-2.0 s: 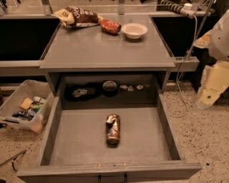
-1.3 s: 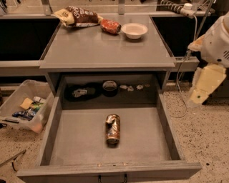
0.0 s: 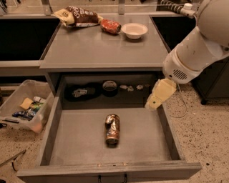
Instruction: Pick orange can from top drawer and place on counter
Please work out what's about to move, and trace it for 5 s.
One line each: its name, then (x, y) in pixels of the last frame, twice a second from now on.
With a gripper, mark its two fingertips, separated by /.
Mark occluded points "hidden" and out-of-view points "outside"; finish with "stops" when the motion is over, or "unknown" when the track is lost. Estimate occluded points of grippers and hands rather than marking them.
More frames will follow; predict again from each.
orange can: (113, 129) (113, 129) (113, 129) (113, 129) (113, 129) (113, 129) (112, 129) (109, 130) (106, 132) (100, 136) (99, 130)
robot gripper: (149, 108)/(166, 65) (136, 124)/(153, 87) (116, 140)/(135, 108) (110, 136)/(129, 107) (108, 136)/(127, 109) (103, 140)/(123, 113) (91, 145)/(112, 120) (84, 146)/(108, 122) (83, 145)/(107, 124) (88, 142)/(104, 129) (91, 134)/(103, 123)

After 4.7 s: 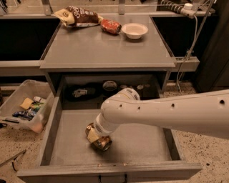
orange can: (98, 137) (100, 127) (101, 116) (102, 106) (102, 97) (101, 79) (98, 51) (99, 33) (100, 30) (98, 28) (95, 28)
robot gripper: (90, 140)/(103, 130) (91, 130)/(104, 120) (92, 120)/(105, 110) (93, 110)/(105, 100) (92, 100)/(105, 91) (91, 83)/(104, 74) (89, 54)/(102, 46) (91, 37)/(103, 28) (92, 33)/(104, 25) (90, 31)/(102, 24) (88, 31)/(99, 23)

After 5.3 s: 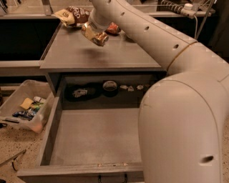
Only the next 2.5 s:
orange can: (95, 34) (96, 44) (96, 50) stops
robot gripper: (88, 38)/(99, 29) (90, 47)/(101, 38) (89, 52)/(100, 44) (89, 52)/(100, 44) (89, 52)/(100, 44) (83, 56)/(105, 40)

